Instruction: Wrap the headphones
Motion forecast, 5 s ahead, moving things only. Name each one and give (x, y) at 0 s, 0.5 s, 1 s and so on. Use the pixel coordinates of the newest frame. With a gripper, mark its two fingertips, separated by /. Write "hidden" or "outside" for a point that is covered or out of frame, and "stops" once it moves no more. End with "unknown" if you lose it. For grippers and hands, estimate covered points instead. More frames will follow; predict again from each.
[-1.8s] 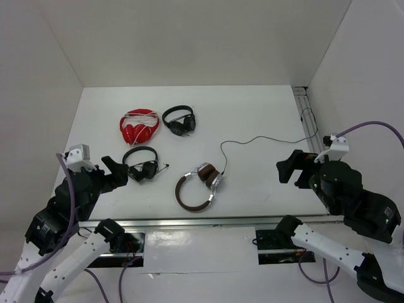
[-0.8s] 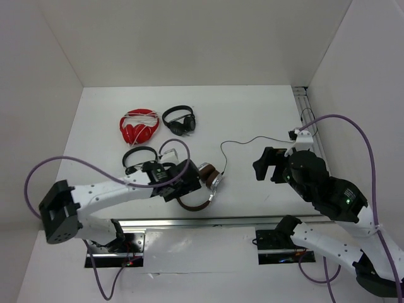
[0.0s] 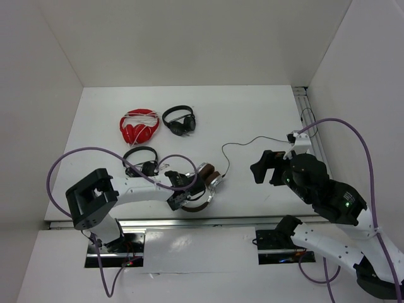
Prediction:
brown and silver headphones with cable: (199, 186) (199, 166) (177, 144) (159, 132) (157, 131) (156, 134) (158, 137) (160, 134) (165, 140) (190, 175) (210, 202)
robot's left gripper: (177, 205)/(181, 203) (177, 189)/(177, 189) (146, 145)/(146, 145) (117, 132)/(117, 132) (118, 129)/(118, 129) (117, 133)/(117, 133) (120, 136)/(120, 136) (124, 134)/(124, 134) (125, 134)/(125, 134) (158, 149)/(158, 149) (193, 179)/(193, 179)
robot's right gripper: (251, 166)/(274, 164) (249, 168)/(269, 164) (237, 164)/(257, 157) (211, 168)/(227, 154) (208, 162)/(223, 151) (210, 154)/(212, 153) (219, 156)/(219, 156) (210, 165)/(223, 157) (215, 165)/(215, 165) (231, 151)/(231, 151) (230, 156)/(230, 156)

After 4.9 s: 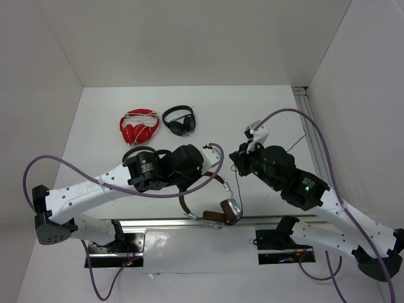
brown and silver headphones with cable: (211, 202) (209, 201) (205, 197) (200, 187) (185, 161) (169, 133) (165, 125) (165, 131) (173, 149) (187, 163) (197, 171)
robot's left gripper: (193, 179)/(193, 179) (193, 178)/(193, 178) (190, 170)/(190, 170) (177, 160)/(177, 160) (159, 148)/(159, 148) (133, 137)/(133, 137) (136, 126)/(136, 126) (131, 135)/(131, 135) (136, 143)/(136, 143) (153, 158)/(153, 158) (170, 169)/(170, 169)
robot's right gripper: (231, 154)/(231, 154) (219, 167)/(219, 167) (213, 172)/(213, 172) (201, 170)/(202, 169) (197, 185)/(201, 181) (197, 193)/(198, 192) (186, 206)/(186, 206) (169, 211)/(169, 211) (181, 196)/(181, 196) (207, 145)/(207, 145) (216, 132)/(216, 132)

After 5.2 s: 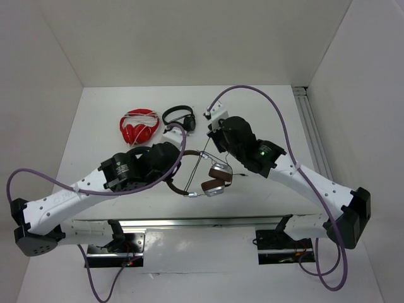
brown and silver headphones with cable: (200, 175) (197, 180) (190, 163) (181, 158) (169, 127) (170, 141) (194, 187) (203, 208) (199, 204) (190, 185) (168, 143)
robot's left gripper: (171, 166)/(171, 166) (167, 164)/(167, 164) (156, 154)/(156, 154) (145, 153)/(145, 153) (137, 133)/(137, 133) (142, 145)/(142, 145) (173, 175)/(173, 175) (183, 192)/(183, 192) (178, 180)/(178, 180) (159, 162)/(159, 162) (141, 141)/(141, 141)
robot's right gripper: (215, 134)/(215, 134) (196, 144)/(198, 142) (191, 171)/(193, 169) (194, 175)/(194, 175) (185, 202)/(185, 202) (172, 205)/(172, 205) (189, 182)/(189, 182) (209, 173)/(210, 172) (218, 162)/(220, 160) (217, 160)/(232, 148) (218, 160)/(240, 146)

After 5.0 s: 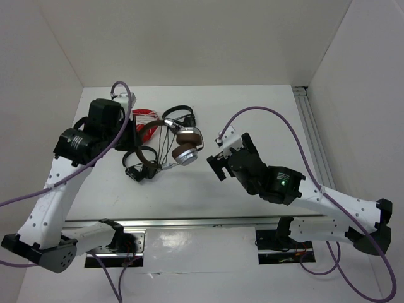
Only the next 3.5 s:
brown and silver headphones with cable: (170, 144) (131, 130) (105, 145) (95, 153) stops
robot's left gripper: (141, 141)/(141, 141) (105, 146)/(105, 146) (80, 171)/(80, 171) (88, 175)/(88, 174) (87, 177)/(93, 159) (81, 163)/(92, 143) (98, 178)/(117, 169) (100, 189)/(120, 179)
robot's right gripper: (218, 160)/(239, 146) (216, 161)/(238, 149) (208, 172)/(229, 158) (203, 176)/(223, 161) (201, 180)/(220, 164) (202, 171)/(224, 157) (254, 166)/(274, 157) (276, 171)/(294, 166)

